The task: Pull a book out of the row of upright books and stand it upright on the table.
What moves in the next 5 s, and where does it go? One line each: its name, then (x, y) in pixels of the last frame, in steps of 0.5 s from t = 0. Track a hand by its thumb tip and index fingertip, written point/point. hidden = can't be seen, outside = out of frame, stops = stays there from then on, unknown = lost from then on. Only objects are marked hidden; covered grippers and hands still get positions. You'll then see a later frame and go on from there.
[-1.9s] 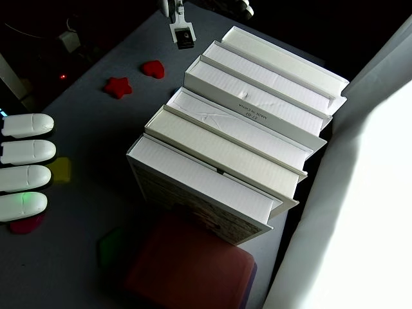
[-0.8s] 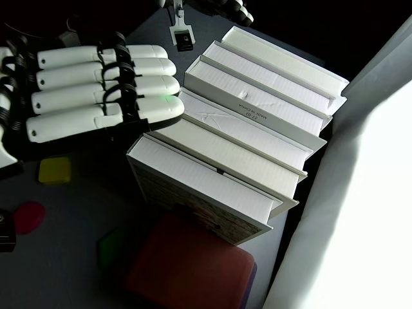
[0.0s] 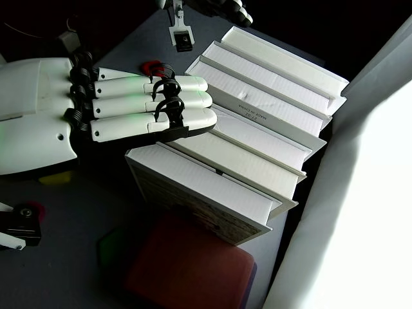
dark blue book with creased white top: (230, 155) (196, 136) (183, 129) (171, 122) (169, 121) (169, 121) (168, 120) (160, 112) (139, 100) (124, 95) (105, 93)
left robot hand: (100, 147)/(216, 118) (48, 113)/(161, 77) (39, 99)/(136, 50) (29, 86)/(112, 23) (50, 92)/(123, 29) (79, 103)/(142, 43) (101, 108)/(150, 54) (100, 100)/(136, 48) (80, 88)/(120, 30) (64, 81)/(102, 24) (47, 73)/(90, 14)
right robot hand: (162, 8)/(250, 24) (164, 7)/(251, 23) (163, 7)/(250, 24) (163, 7)/(250, 25) (164, 9)/(249, 26) (164, 12)/(249, 28) (165, 14)/(249, 29) stops

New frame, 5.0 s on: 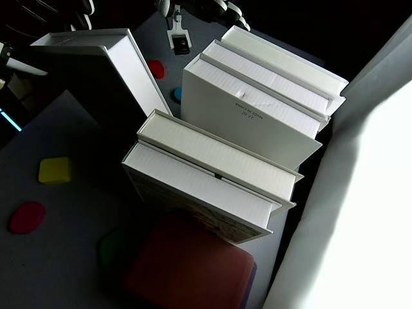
dark blue book with creased white top: (105, 93) (88, 91) (82, 92) (111, 97) (129, 104) (137, 111) (139, 115) (133, 116) (126, 109) (131, 112) (143, 118)
cream book with Chinese lettering: (214, 176) (214, 171) (217, 167) (216, 169) (226, 174) (241, 183) (249, 190) (250, 192) (251, 188) (255, 183) (260, 182)
book with photo cover: (198, 195) (200, 191) (203, 187) (201, 189) (200, 190) (199, 192) (198, 195) (196, 196) (198, 195) (195, 197) (194, 196)
left robot hand: (47, 73)/(90, 14) (33, 61)/(74, 16) (23, 57)/(62, 13) (63, 59)/(105, 18) (84, 64)/(132, 15) (92, 71)/(143, 15) (94, 75)/(146, 21) (88, 78)/(141, 25) (79, 76)/(133, 22) (87, 78)/(141, 27) (91, 98)/(159, 54)
right robot hand: (165, 17)/(249, 30) (165, 17)/(249, 31) (167, 19)/(250, 33) (167, 20)/(250, 33) (169, 24)/(250, 33) (170, 24)/(251, 34) (171, 27)/(252, 35) (174, 37)/(252, 37) (176, 41)/(247, 37) (181, 41)/(249, 38) (180, 50)/(237, 39)

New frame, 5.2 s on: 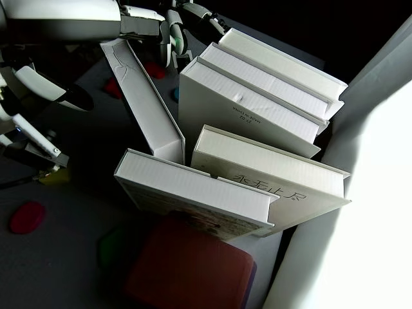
dark blue book with creased white top: (147, 119) (151, 118) (156, 117) (156, 117) (156, 117) (156, 117) (156, 117) (156, 117) (152, 115) (145, 102) (151, 91)
left robot hand: (91, 108)/(165, 66) (76, 93)/(178, 37) (54, 77)/(156, 5) (41, 81)/(140, 0) (38, 101)/(140, 27) (61, 105)/(159, 31) (97, 94)/(195, 9) (110, 92)/(204, 23) (126, 88)/(192, 59) (115, 75)/(176, 46) (113, 70)/(169, 29)
right robot hand: (180, 54)/(230, 39) (179, 55)/(231, 39) (178, 53)/(231, 38) (174, 44)/(240, 36) (172, 38)/(248, 36) (172, 36)/(249, 36) (172, 33)/(249, 36) (175, 39)/(248, 35) (175, 39)/(247, 35) (175, 35)/(243, 34) (172, 32)/(243, 34)

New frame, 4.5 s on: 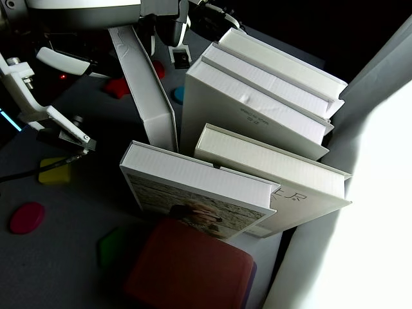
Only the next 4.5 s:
dark blue book with creased white top: (145, 102) (151, 91) (156, 81) (147, 88) (146, 89) (145, 87) (145, 84) stops
left robot hand: (115, 75)/(176, 46) (113, 70)/(169, 29) (112, 64)/(161, 13) (91, 62)/(149, 18) (84, 68)/(182, 10) (52, 117)/(144, 68) (5, 192)/(58, 171) (0, 210)/(33, 182) outside outside
right robot hand: (175, 35)/(243, 34) (172, 32)/(243, 34) (169, 28)/(243, 35) (174, 36)/(243, 35) (173, 34)/(248, 35) (170, 20)/(250, 27) (166, 2)/(251, 12) (161, 0)/(244, 14) (161, 2)/(237, 18) (161, 4)/(228, 23)

